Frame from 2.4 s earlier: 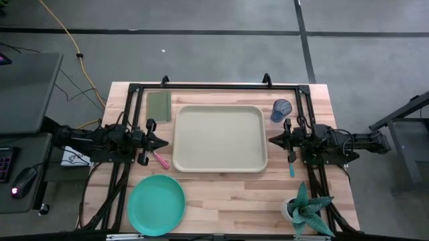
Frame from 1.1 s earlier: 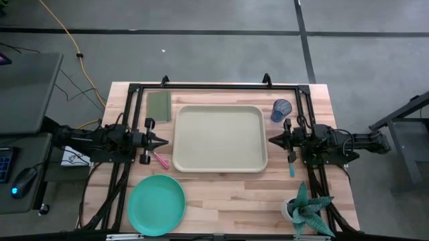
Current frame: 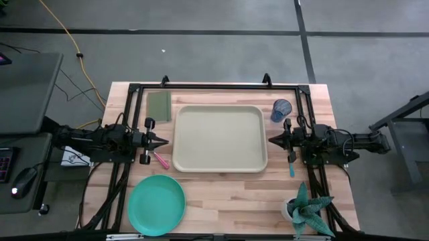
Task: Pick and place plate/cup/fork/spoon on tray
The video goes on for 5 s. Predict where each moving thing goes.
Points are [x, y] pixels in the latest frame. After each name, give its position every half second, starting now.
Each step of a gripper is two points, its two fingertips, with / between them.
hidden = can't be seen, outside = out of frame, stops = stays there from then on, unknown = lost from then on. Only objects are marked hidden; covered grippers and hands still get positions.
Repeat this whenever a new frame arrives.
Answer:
robot's right gripper: [268, 140]/[268, 140] [268, 140]/[268, 140] [269, 140]/[269, 140] [277, 126]/[277, 126] [279, 114]/[279, 114] [261, 112]/[266, 108] [270, 112]/[277, 108] [273, 113]/[279, 109] [274, 115]/[279, 112] [269, 110]/[269, 110] [248, 125]/[248, 125]

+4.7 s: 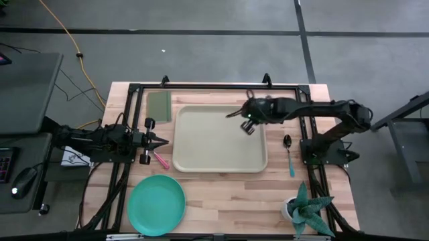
robot's right gripper: [249, 116]/[250, 116] [243, 126]/[243, 126] [240, 125]/[240, 125] [244, 123]/[244, 123] [242, 123]/[244, 121] [242, 118]/[247, 112] [258, 124]/[262, 117] [254, 124]/[258, 117] [251, 121]/[254, 114] [247, 125]/[249, 117] [247, 127]/[248, 118]

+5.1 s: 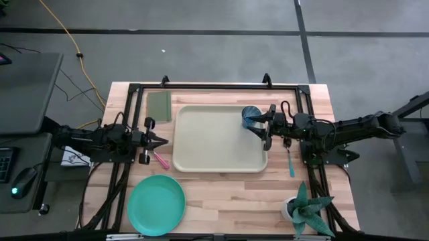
teal plate: [156, 206] [156, 206] [156, 206] [156, 206] [156, 206] [156, 206] [156, 205] [156, 206] [178, 190] [200, 163] [214, 137]
robot's left gripper: [168, 142]/[168, 142] [169, 137]/[169, 140] [179, 166]/[175, 176] [175, 183]/[170, 192] [174, 192]/[168, 201] [178, 182]/[173, 191] [179, 177]/[174, 185] [174, 183]/[174, 184] [185, 169]/[185, 169] [204, 122]/[204, 122] [205, 112]/[205, 112]

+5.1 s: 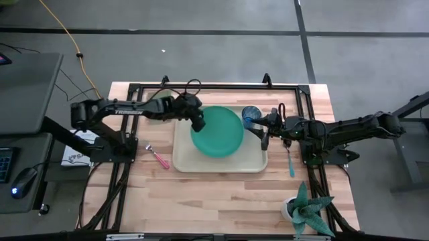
robot's left gripper: [202, 112]/[202, 112] [200, 117]/[200, 117] [199, 116]/[201, 119] [193, 109]/[197, 115] [186, 129]/[187, 135] [163, 144]/[166, 149] [158, 157]/[157, 162] [159, 156]/[156, 160] [160, 154]/[155, 162] [160, 154]/[156, 160] [158, 156]/[158, 156]

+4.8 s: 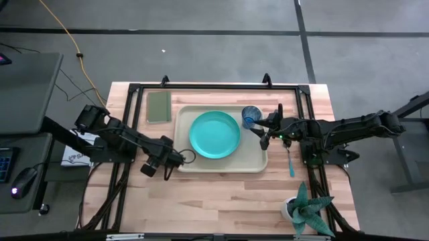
pink-handled fork: hidden hidden hidden [166, 138] [181, 136] [185, 134] [184, 134] [183, 134] stops
robot's left gripper: [159, 155]/[156, 159] [159, 154]/[159, 155] [152, 143]/[152, 143] [167, 139]/[167, 139] [182, 140]/[182, 140] [186, 139]/[186, 139] [187, 141]/[186, 141] [183, 141]/[181, 141] [184, 141]/[181, 141] [184, 141]/[181, 141] [184, 138]/[177, 139]

